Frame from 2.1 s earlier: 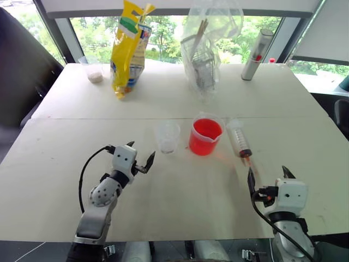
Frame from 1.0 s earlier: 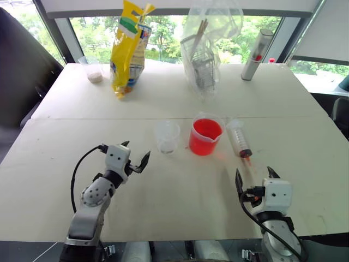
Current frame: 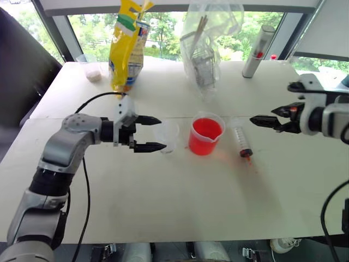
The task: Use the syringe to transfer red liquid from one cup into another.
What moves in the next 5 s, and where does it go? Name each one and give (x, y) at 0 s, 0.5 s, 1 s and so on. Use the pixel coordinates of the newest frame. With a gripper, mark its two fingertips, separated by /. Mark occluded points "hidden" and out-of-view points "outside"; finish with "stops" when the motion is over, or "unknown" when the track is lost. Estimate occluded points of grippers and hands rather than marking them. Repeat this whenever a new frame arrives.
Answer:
clear plastic syringe: (240, 139) (240, 138) (242, 128) (247, 105) (242, 75) (216, 93) (205, 105) (202, 108) (202, 108) (203, 106) (204, 104)
left gripper: (162, 122)/(167, 146) (165, 116)/(170, 141) (166, 111)/(171, 137) (167, 103)/(172, 128) (167, 92)/(171, 118) (173, 85)/(175, 112) (192, 74)/(195, 100) (202, 75)/(207, 89) (203, 78)/(210, 84) (205, 75)/(212, 81) (206, 72)/(213, 78)
right gripper: (250, 120)/(270, 111) (232, 131)/(249, 125) (228, 130)/(246, 122) (235, 108)/(252, 99) (229, 75)/(249, 67) (204, 91)/(224, 87) (194, 103)/(213, 100) (191, 107)/(210, 104) (191, 107)/(210, 104) stops

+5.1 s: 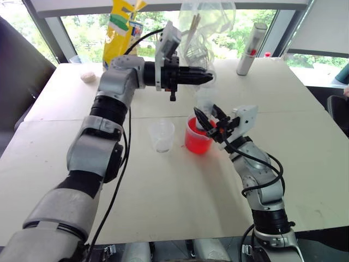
clear plastic syringe: (204, 104) (203, 103) (202, 104) (201, 94) (187, 81) (162, 89) (161, 102) (162, 103) (162, 104) (161, 105) (160, 107)
left gripper: (207, 71)/(213, 77) (207, 65)/(213, 75) (208, 57)/(212, 76) (186, 52)/(193, 76) (152, 58)/(159, 80) (146, 51)/(152, 75) (142, 45)/(148, 67) (156, 56)/(160, 73) (165, 67)/(168, 77) (165, 74)/(167, 79) (165, 78)/(167, 84)
right gripper: (194, 107)/(213, 104) (193, 107)/(212, 104) (190, 109)/(209, 105) (189, 100)/(209, 95) (175, 87)/(195, 81) (150, 96)/(168, 88) (151, 107)/(167, 100) stops

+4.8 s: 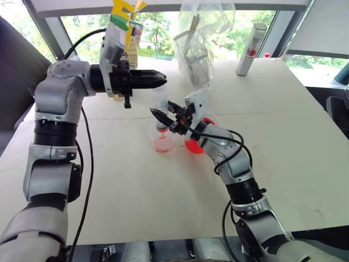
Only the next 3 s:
clear plastic syringe: (160, 106) (161, 107) (163, 101) (167, 93) (214, 57) (242, 121) (241, 137)
left gripper: (165, 76)/(167, 81) (166, 80)/(168, 89) (161, 81)/(166, 105) (142, 95)/(147, 116) (146, 109)/(148, 131) (154, 114)/(155, 136) (155, 114)/(158, 138)
right gripper: (150, 108)/(166, 101) (150, 109)/(167, 101) (153, 104)/(169, 95) (156, 93)/(174, 87) (203, 55)/(220, 50) (231, 119)/(246, 111) (228, 136)/(247, 129)

